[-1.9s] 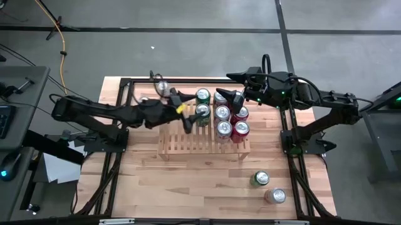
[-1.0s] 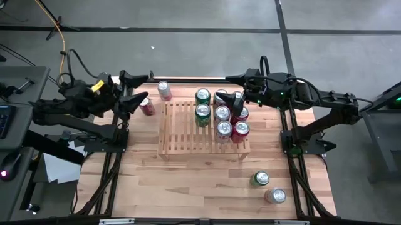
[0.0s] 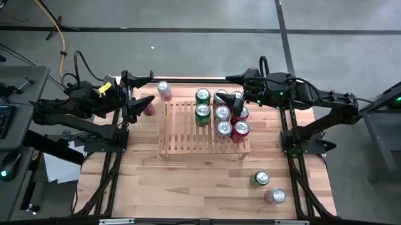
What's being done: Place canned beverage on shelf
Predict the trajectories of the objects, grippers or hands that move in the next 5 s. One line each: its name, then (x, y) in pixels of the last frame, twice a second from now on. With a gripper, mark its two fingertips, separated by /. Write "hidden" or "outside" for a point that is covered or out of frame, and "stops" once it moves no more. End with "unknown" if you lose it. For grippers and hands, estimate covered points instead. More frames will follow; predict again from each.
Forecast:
robot's right gripper: (217, 93)/(225, 79) (217, 94)/(225, 79) (217, 94)/(225, 79) (217, 94)/(225, 79) (217, 95)/(225, 80) (217, 95)/(225, 80) (224, 110)/(229, 96) (252, 165)/(254, 155) (262, 181)/(278, 173) (258, 182)/(272, 172) (257, 182)/(270, 172)

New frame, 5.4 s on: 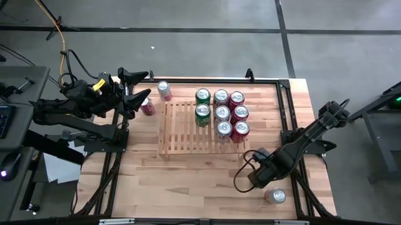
green Sprite can: hidden hidden hidden (232, 168) (205, 129) (193, 130) (190, 129) (187, 126) (173, 106) (178, 95) (184, 97)
robot's left gripper: (149, 73)/(151, 89) (149, 73)/(151, 89) (149, 73)/(152, 89) (154, 77)/(156, 95) (184, 107)/(180, 124) (191, 125)/(190, 141) (193, 128)/(191, 143) (187, 125)/(186, 137) (174, 103)/(178, 116) (179, 91)/(188, 100) (183, 88)/(195, 98)
robot's right gripper: (258, 178)/(271, 170) (255, 182)/(269, 174) (257, 186)/(266, 177) (233, 167)/(234, 152) (209, 135)/(209, 119) (199, 138)/(198, 122) (197, 136)/(196, 120) (198, 135)/(198, 115) (209, 125)/(212, 107) (185, 98)/(194, 85) (181, 91)/(192, 80)

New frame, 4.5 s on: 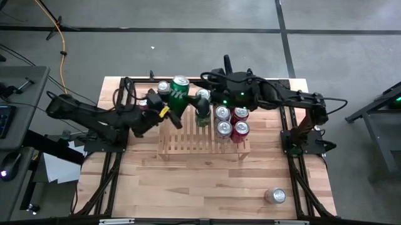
green Sprite can: (179, 94) (184, 97) (190, 99) (196, 105) (205, 121) (205, 155) (197, 156) (196, 153) (197, 150) (194, 141) (191, 140)
robot's left gripper: (180, 90)/(188, 99) (184, 89)/(195, 99) (184, 89)/(195, 100) (177, 96)/(190, 113) (160, 91)/(173, 108) (146, 81)/(157, 98) (151, 111)/(147, 129) (174, 141)/(174, 158) (176, 132)/(183, 151) (183, 131)/(191, 150) (186, 131)/(193, 149)
robot's right gripper: (184, 97)/(193, 84) (181, 91)/(192, 80) (183, 92)/(192, 84) (200, 115)/(205, 100) (213, 130)/(216, 113) (210, 163)/(212, 148) (199, 162)/(203, 149) (197, 160)/(201, 146) (199, 155)/(203, 141) (196, 148)/(201, 134) (193, 147)/(198, 134)

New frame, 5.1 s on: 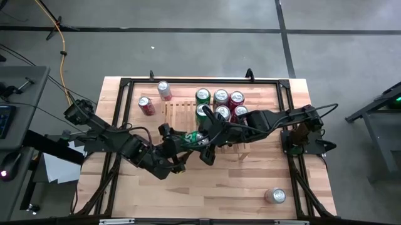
green Sprite can: (190, 140) (185, 139) (189, 140) (193, 140) (191, 137) (191, 134) (193, 133) (195, 133) (196, 133) (199, 133) (202, 131)
robot's left gripper: (186, 132)/(193, 149) (181, 131)/(187, 144) (172, 132)/(181, 141) (198, 141)/(201, 155) (190, 125)/(191, 136) (195, 132)/(197, 144) (196, 130)/(198, 142) (196, 130)/(198, 142) (196, 127)/(198, 144) (192, 128)/(193, 146) (182, 121)/(183, 140)
robot's right gripper: (193, 146)/(198, 133) (195, 145)/(201, 129) (205, 127)/(215, 109) (206, 131)/(215, 113) (206, 129)/(216, 113) (195, 125)/(209, 116) (187, 131)/(201, 124) (188, 130)/(199, 124) (191, 131)/(200, 125) (194, 129)/(203, 123) (198, 126)/(208, 120)

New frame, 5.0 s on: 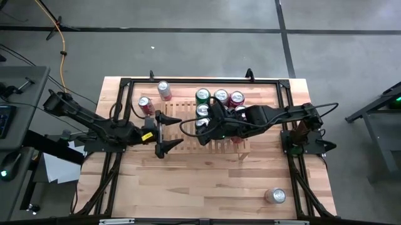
robot's left gripper: (182, 121)/(183, 140) (182, 122)/(184, 141) (182, 122)/(184, 141) (182, 123)/(184, 141) (182, 123)/(184, 141) (182, 123)/(184, 141) (172, 115)/(168, 131) (160, 102)/(156, 124) (158, 85)/(160, 102) (153, 75)/(164, 87) (134, 89)/(149, 91)
robot's right gripper: (198, 126)/(208, 119) (198, 127)/(209, 120) (198, 128)/(209, 120) (198, 130)/(209, 122) (199, 130)/(209, 121) (198, 130)/(210, 120) (199, 118)/(210, 107) (210, 119)/(218, 105) (236, 125)/(240, 107) (263, 103)/(269, 91) (246, 101)/(254, 90)

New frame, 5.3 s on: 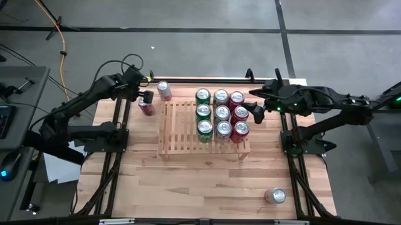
dark red soda can: (147, 106) (147, 106) (147, 106) (147, 97) (156, 79) (173, 77) (186, 89) (198, 101) (197, 101) (206, 97) (227, 90)
robot's left gripper: (134, 96)/(149, 98) (138, 102)/(152, 104) (138, 101)/(152, 103) (140, 101)/(150, 103) (138, 69)/(148, 72) (176, 73)/(181, 83) (193, 89)/(193, 104) (192, 90)/(193, 105) (192, 92)/(192, 107) (192, 88)/(192, 109) (174, 72)/(177, 95)
robot's right gripper: (240, 103)/(248, 93) (240, 102)/(248, 91) (240, 102)/(248, 91) (240, 102)/(248, 91) (238, 97)/(246, 88) (226, 101)/(230, 89) (211, 103)/(215, 89) (198, 111)/(201, 95) (194, 110)/(197, 94) (196, 111)/(199, 96) (221, 97)/(225, 83)

